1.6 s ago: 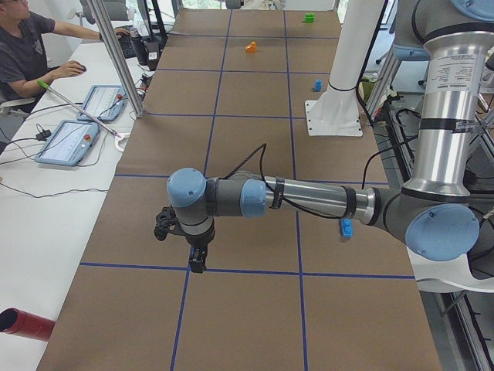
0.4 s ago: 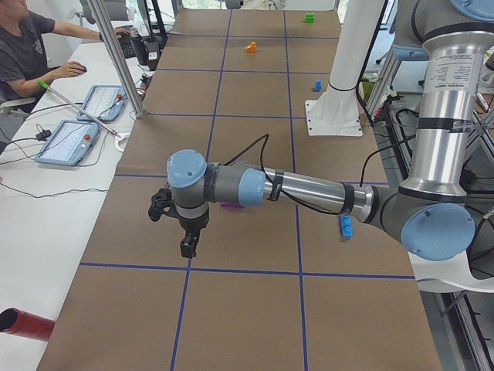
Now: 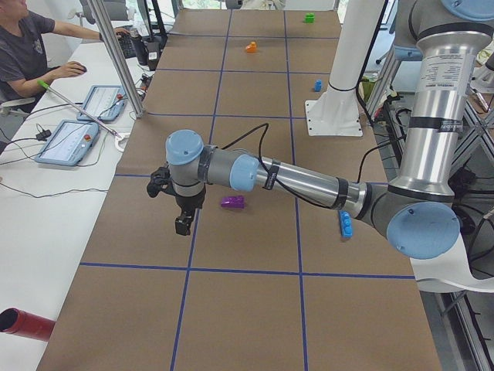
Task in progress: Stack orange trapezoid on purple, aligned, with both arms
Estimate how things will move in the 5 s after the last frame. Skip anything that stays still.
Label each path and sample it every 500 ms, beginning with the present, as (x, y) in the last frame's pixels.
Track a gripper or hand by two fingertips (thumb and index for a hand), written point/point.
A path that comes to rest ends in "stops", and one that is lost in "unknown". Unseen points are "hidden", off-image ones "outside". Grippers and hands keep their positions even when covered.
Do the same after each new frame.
purple trapezoid block: (232, 202) (232, 202) (232, 202) (232, 201) (232, 201) (232, 200) (232, 187) (231, 163) (229, 140) (226, 119) (226, 110)
human hand on the right: (120, 36)/(130, 33) (120, 35)/(129, 32) (119, 35)/(128, 31) (119, 34)/(128, 30) (120, 34)/(129, 31) (121, 35)/(130, 31) (121, 35)/(130, 32) (121, 35)/(130, 32) (121, 36)/(130, 33) (121, 41)/(129, 40) (120, 44)/(128, 43)
robot's left gripper: (196, 215)/(205, 193) (222, 203)/(224, 183) (233, 201)/(235, 183) (240, 203)/(242, 186) (238, 209)/(241, 192) (240, 204)/(242, 194) (242, 195)/(243, 189) (240, 162)/(241, 156) (235, 129)/(237, 125) (229, 113)/(233, 110) (229, 113)/(233, 110)

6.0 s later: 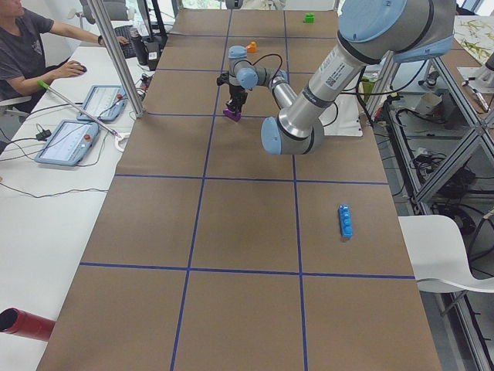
orange trapezoid block: (251, 47) (251, 47) (251, 47) (251, 47) (251, 47) (251, 47) (251, 47) (251, 47) (252, 46) (242, 49) (233, 53)
human hand on the left: (79, 74)/(86, 70) (67, 77)/(73, 75) (55, 80)/(60, 81) (48, 82)/(52, 84) stops
robot's left gripper: (235, 116)/(239, 114) (230, 114)/(240, 107) (209, 107)/(220, 98) (195, 110)/(207, 100) (192, 114)/(204, 104) (191, 114)/(203, 104) (190, 114)/(203, 104) (190, 115)/(202, 105) (190, 116)/(203, 105) (186, 126)/(199, 115) (178, 151)/(191, 140)
robot's right gripper: (237, 8)/(238, 3) (237, 8)/(238, 3) (234, 11)/(234, 7) (236, 25)/(237, 19) (245, 38)/(246, 32) (249, 46)/(249, 40) (251, 50)/(251, 44) (249, 52)/(250, 49) (250, 50)/(250, 48) (240, 46)/(242, 44) (226, 53)/(229, 51)

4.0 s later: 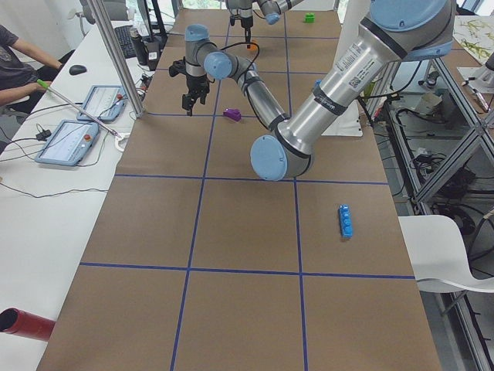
orange trapezoid block: (252, 46) (242, 49) (232, 53) (225, 68) (223, 87) (230, 99) (232, 104) (233, 107) stops
robot's left gripper: (190, 116)/(203, 105) (185, 126)/(198, 116) (178, 153)/(191, 141) (173, 184)/(188, 171) (178, 198)/(192, 183) (178, 199)/(193, 184) (178, 201)/(193, 186) stops
robot's right gripper: (250, 50)/(250, 47) (239, 46)/(241, 44) (226, 54)/(228, 52) (216, 73)/(219, 70) (220, 95)/(224, 92) (225, 102)/(230, 99) (226, 104)/(231, 101) (228, 106)/(233, 103) stops

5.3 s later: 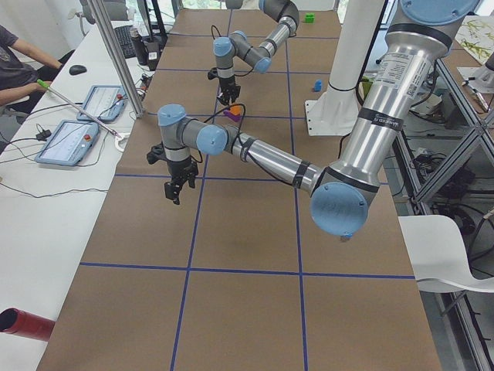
robot's left gripper: (177, 204)/(192, 189) (177, 203)/(192, 188) (177, 203)/(192, 188) (177, 204)/(192, 189) (177, 204)/(191, 189) (176, 204)/(191, 189) (176, 203)/(190, 188) (174, 202)/(189, 187) (169, 206)/(185, 189) (164, 228)/(180, 207) (172, 252)/(186, 228)
robot's right gripper: (228, 110)/(233, 107) (229, 110)/(234, 107) (229, 111)/(234, 108) (230, 111)/(234, 108) (229, 111)/(234, 108) (226, 109)/(238, 102) (227, 109)/(239, 102) (226, 92)/(237, 85) (227, 61)/(234, 53) (228, 40)/(230, 32) (233, 26)/(232, 19)

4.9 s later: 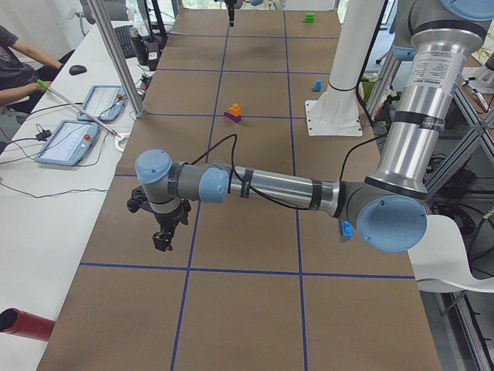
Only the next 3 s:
robot's left gripper: (169, 247)/(184, 224) (176, 263)/(191, 238) (181, 268)/(194, 242) (191, 269)/(202, 242) (189, 271)/(200, 243) (190, 272)/(201, 245) (193, 274)/(204, 246)
robot's right gripper: (232, 28)/(231, 21) (235, 22)/(234, 15) (237, 15)/(238, 9) (241, 14)/(242, 8) (245, 12)/(247, 5) stops

